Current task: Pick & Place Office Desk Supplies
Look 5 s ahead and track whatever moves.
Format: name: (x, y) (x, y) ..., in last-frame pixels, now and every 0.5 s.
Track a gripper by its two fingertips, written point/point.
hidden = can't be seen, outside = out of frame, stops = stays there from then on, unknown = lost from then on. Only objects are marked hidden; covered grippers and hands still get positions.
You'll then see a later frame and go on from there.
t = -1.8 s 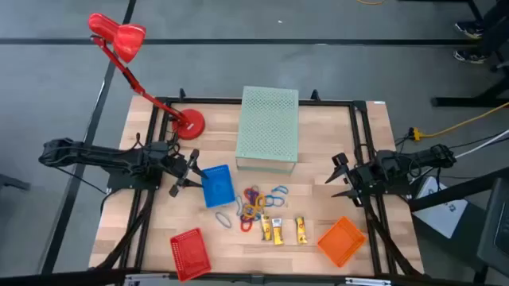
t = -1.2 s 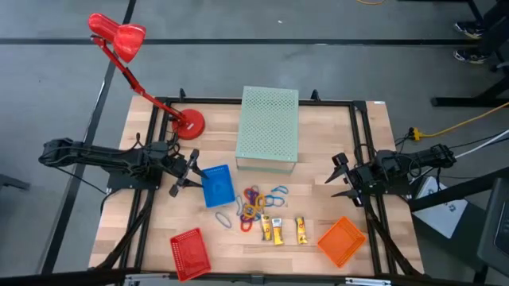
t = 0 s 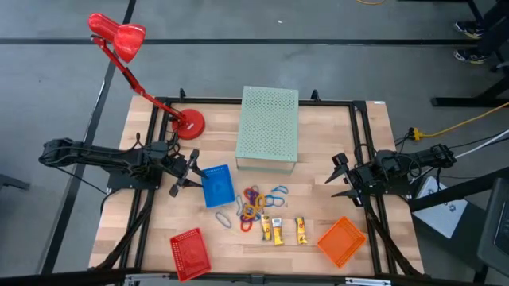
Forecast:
robot's left gripper: (210, 178)/(206, 185) (210, 178)/(206, 185) (212, 171)/(209, 179) (212, 145)/(213, 151) (208, 134)/(209, 138) (207, 132)/(208, 134) (207, 131)/(207, 133) (209, 135)/(209, 137) (211, 141)/(210, 142) (210, 124)/(210, 128) (204, 119)/(208, 127)
robot's right gripper: (331, 196)/(325, 183) (331, 196)/(325, 184) (331, 196)/(325, 184) (331, 196)/(325, 183) (331, 196)/(325, 183) (330, 194)/(325, 180) (339, 129)/(337, 128) (340, 125)/(341, 126) (342, 125)/(338, 127) (357, 114)/(352, 113) (323, 121)/(332, 114)

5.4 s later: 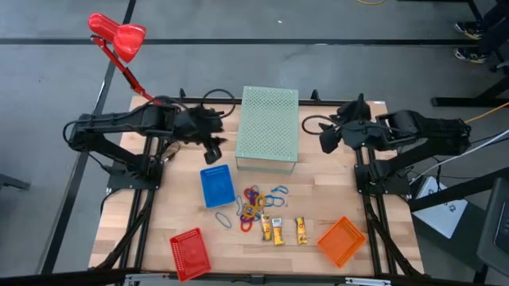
yellow snack bar: (301, 230) (301, 230) (301, 230) (301, 230) (301, 230) (301, 230) (296, 226) (292, 222) (300, 213) (336, 228) (346, 240)
robot's left gripper: (226, 129)/(230, 137) (245, 153)/(247, 161) (250, 180)/(253, 185) (240, 201)/(242, 207) (227, 198)/(228, 204) (222, 192)/(222, 199) (222, 192)/(222, 198) (222, 191)/(222, 197) (218, 185)/(219, 191) (221, 180)/(221, 186) (225, 177)/(225, 183)
robot's right gripper: (318, 125)/(329, 117) (307, 154)/(314, 146) (303, 204)/(309, 198) (308, 217)/(318, 216) (298, 224)/(309, 222) (296, 226)/(307, 224) (295, 229)/(303, 227) (293, 224)/(296, 223) (290, 204)/(293, 204) (335, 223)/(339, 222) (340, 232)/(344, 231)

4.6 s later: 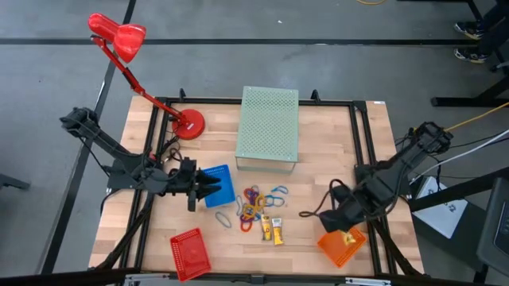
yellow snack bar: (278, 231) (278, 231) (278, 231) (278, 231) (278, 231) (278, 231) (278, 231) (278, 231) (290, 227) (306, 222) (322, 218)
robot's left gripper: (222, 179)/(222, 185) (225, 177)/(225, 183) (226, 176)/(226, 183) (226, 178)/(226, 184) (231, 169)/(230, 175) (214, 169)/(215, 176) (193, 148)/(193, 154) (188, 149)/(189, 155) stops
robot's right gripper: (339, 225)/(343, 223) (338, 235)/(343, 234) (340, 235)/(348, 233) (327, 233)/(339, 231) (290, 220)/(299, 220) (279, 224)/(289, 223) (279, 225)/(289, 224) (273, 229)/(283, 228) (277, 228)/(281, 228) (280, 214)/(283, 214) (321, 212)/(325, 212)

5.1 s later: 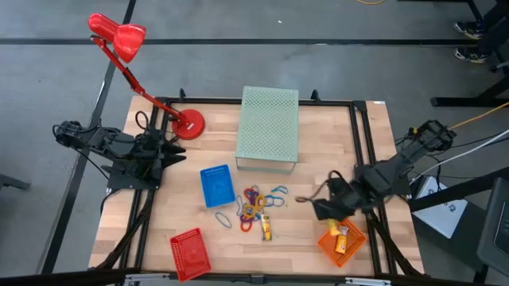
yellow snack bar: (331, 223) (340, 237) (343, 242) stops
robot's right gripper: (329, 216)/(333, 216) (341, 229)/(346, 228) (339, 238)/(344, 237) (331, 238)/(343, 236) (278, 211)/(286, 211) (270, 209)/(280, 209) (263, 216)/(273, 213) (260, 228)/(272, 226) (260, 230)/(268, 229) (263, 228)/(265, 228) (298, 205)/(300, 205)

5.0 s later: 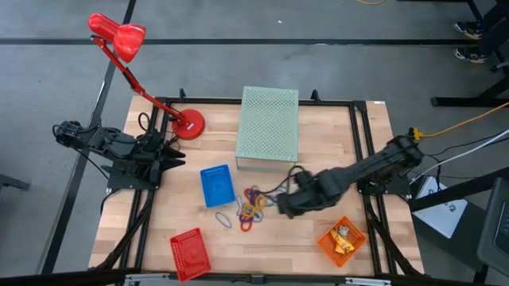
robot's left gripper: (188, 156)/(188, 162) (188, 156)/(188, 162) (188, 154)/(188, 160) (188, 154)/(188, 160) (188, 154)/(188, 160) (186, 140)/(184, 146) (218, 168)/(218, 175) (245, 179)/(246, 187) (252, 187)/(254, 194) (250, 183)/(253, 190) (250, 191)/(251, 198)
robot's right gripper: (298, 205)/(300, 205) (336, 233)/(338, 233) (337, 253)/(339, 252) (335, 254)/(337, 253) (334, 252)/(343, 251) (310, 228)/(320, 227) (303, 174)/(308, 173) (314, 162)/(320, 158) (317, 167)/(322, 161) stops

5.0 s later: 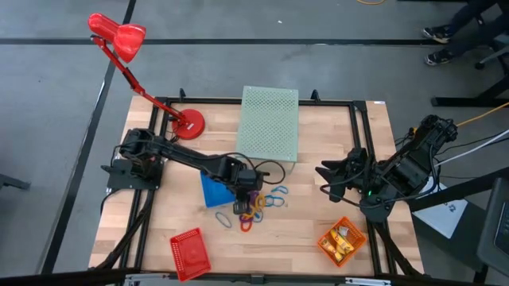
yellow hair tie: (248, 211) (248, 211) (249, 210) (249, 210) (254, 208) (265, 200) (257, 186) (236, 180) (216, 194) (204, 218) (194, 238)
yellow hair tie: (260, 203) (260, 203) (260, 203) (260, 203) (261, 202) (269, 199) stops
robot's left gripper: (250, 191)/(251, 198) (250, 204)/(249, 211) (251, 201)/(251, 208) (249, 201)/(250, 207) (251, 204)/(251, 204) (267, 196)/(267, 196) (264, 176)/(264, 176) (227, 177)/(227, 177) (214, 186)/(214, 186) (210, 202)/(210, 202) (188, 237)/(188, 237)

